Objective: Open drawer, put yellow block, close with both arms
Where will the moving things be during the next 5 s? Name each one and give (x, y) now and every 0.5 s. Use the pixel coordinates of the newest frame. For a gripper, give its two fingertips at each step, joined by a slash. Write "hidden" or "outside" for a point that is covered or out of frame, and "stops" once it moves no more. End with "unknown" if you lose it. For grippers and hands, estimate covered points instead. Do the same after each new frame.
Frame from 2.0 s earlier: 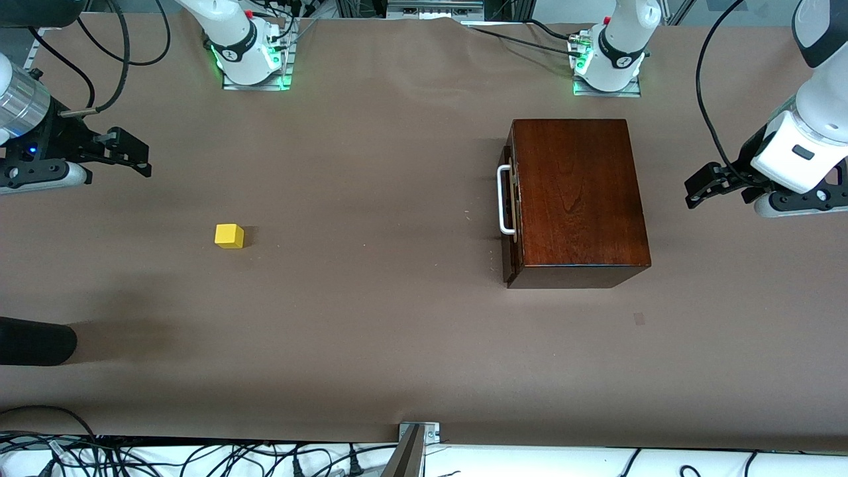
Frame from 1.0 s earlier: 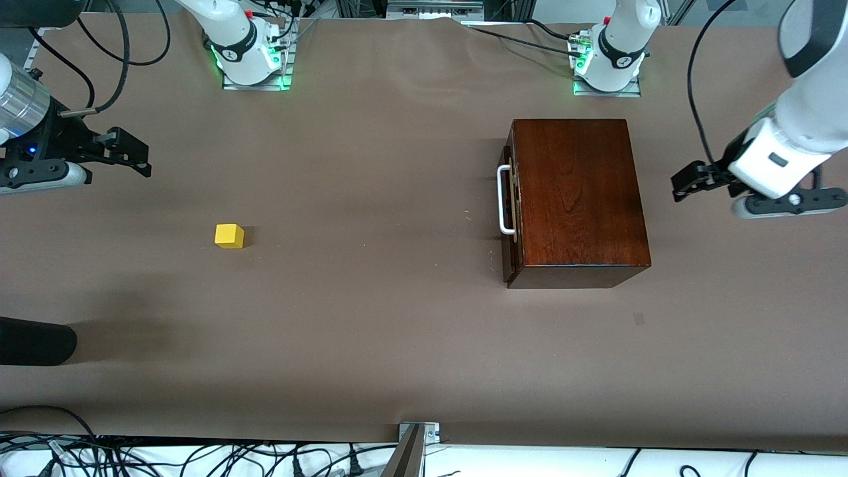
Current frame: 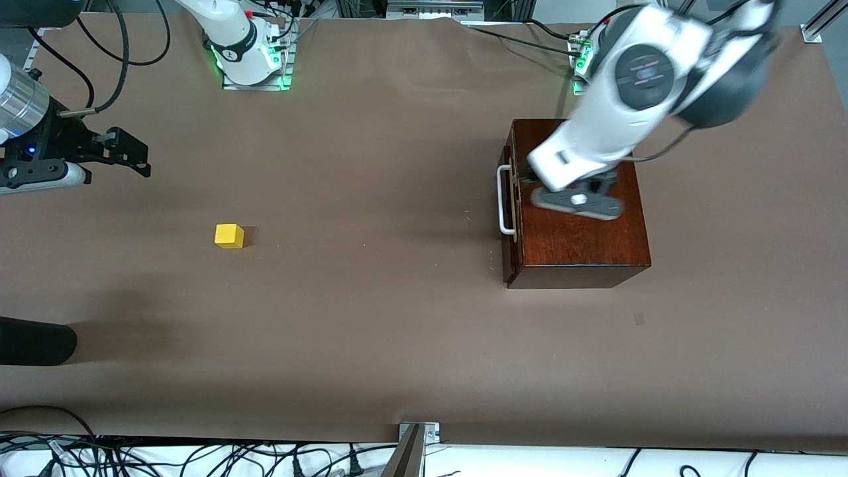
wooden drawer with white handle: (551, 201) (551, 201) (551, 201) (551, 201) (542, 201) (520, 202) (507, 202) (501, 203) (499, 203) stops
robot's left gripper: (532, 182)/(578, 192) (459, 193)/(498, 195) (469, 197)/(507, 197) (468, 199)/(505, 198) (461, 198)/(497, 197) (433, 201)/(469, 199) (417, 203)/(453, 201) (414, 206)/(450, 204) (405, 207)/(442, 206) (446, 201)/(491, 201) (563, 230)/(615, 237)
robot's right gripper: (92, 179)/(146, 173) (92, 179)/(146, 173) (92, 179)/(146, 173) (92, 179)/(146, 173) (92, 179)/(146, 173) (92, 179)/(146, 173) (88, 181)/(143, 175) (100, 192)/(152, 187) (112, 201)/(162, 193) (128, 204)/(175, 196) (164, 217)/(205, 210)

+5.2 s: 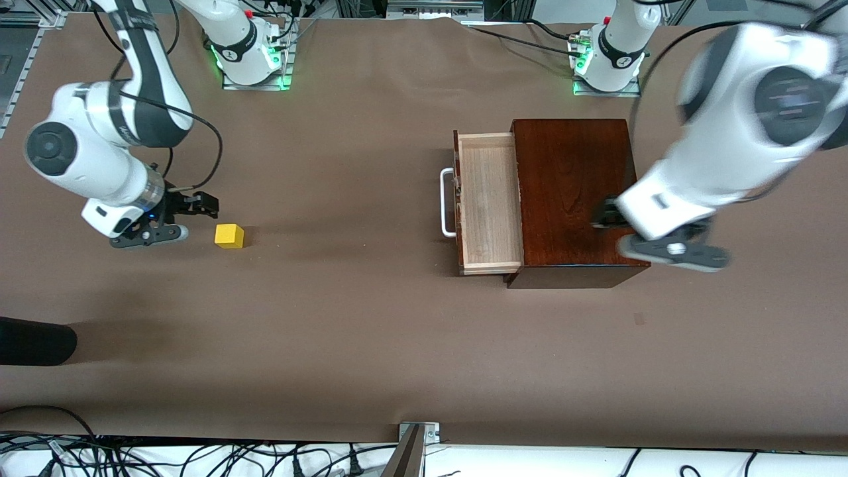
yellow block: (229, 236) (229, 236) (229, 236) (229, 236) (229, 236) (233, 235) (260, 229) (326, 208) (384, 189) (430, 178) (475, 166)
robot's left gripper: (602, 227)/(655, 237) (703, 198)/(759, 208) (739, 186)/(795, 190) (743, 184)/(798, 185) (746, 180)/(801, 177) (755, 181)/(809, 177) stops
robot's right gripper: (174, 221)/(214, 215) (194, 229)/(230, 225) (205, 238)/(240, 235) (213, 237)/(245, 234) (221, 236)/(240, 235) (223, 235)/(244, 232) (242, 232)/(265, 224) (309, 220)/(330, 205) (398, 197)/(411, 178) (451, 183)/(458, 164) (473, 178)/(475, 159)

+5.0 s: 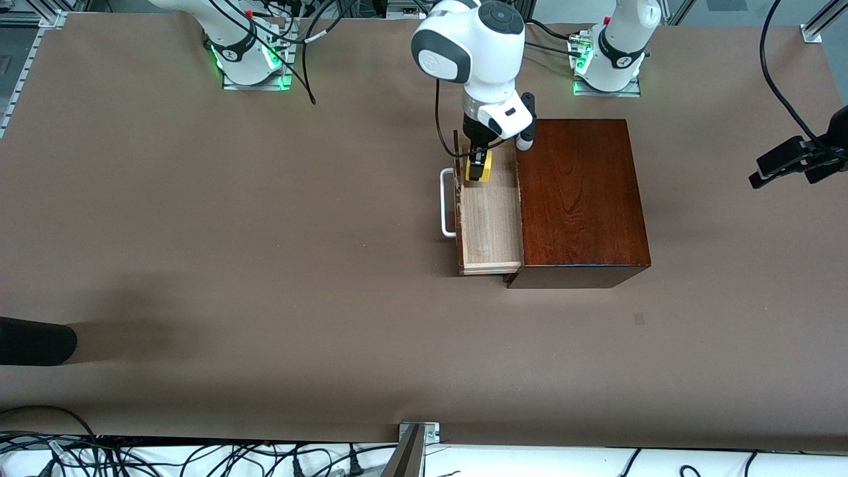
yellow block: (478, 166) (478, 174) (477, 182) (476, 184) (476, 184) (476, 184) (476, 184) (476, 184) (476, 184) (476, 184) hidden
wooden drawer with white handle: (493, 203) (493, 203) (493, 203) (493, 203) (493, 203) (493, 203) (493, 203) (493, 203) (493, 203) (493, 203) (513, 202)
robot's left gripper: (754, 180)/(808, 176) (737, 186)/(790, 182) (739, 186)/(792, 182) (739, 186)/(791, 182) (738, 185)/(791, 181) (685, 192)/(737, 195) (590, 169)/(628, 202) (464, 144)/(473, 186) (411, 158)/(413, 194) (426, 173)/(428, 208) (449, 170)/(452, 205)
robot's right gripper: (474, 178)/(475, 160) (474, 189)/(474, 171) (473, 194)/(473, 176) (473, 200)/(473, 173) (464, 196)/(472, 162) (330, 241)/(366, 201) (187, 249)/(237, 214) (131, 205)/(185, 180) (121, 188)/(173, 172) (116, 196)/(168, 184) (104, 197)/(157, 186)

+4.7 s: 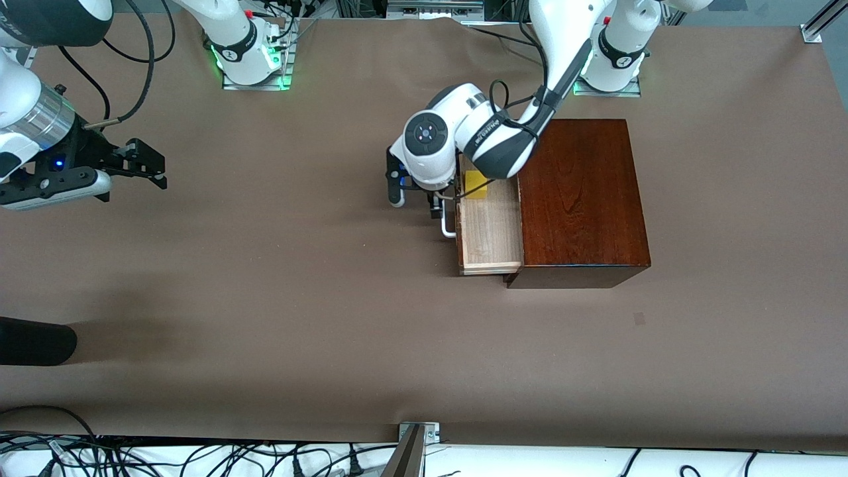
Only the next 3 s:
wooden drawer with white handle: (493, 203) (525, 202) (548, 201) stops
robot's left gripper: (436, 175)/(438, 209) (463, 170)/(468, 206) (488, 174)/(496, 210) (489, 174)/(497, 210) (481, 168)/(492, 207) (554, 181)/(585, 219) (660, 176)/(715, 186)

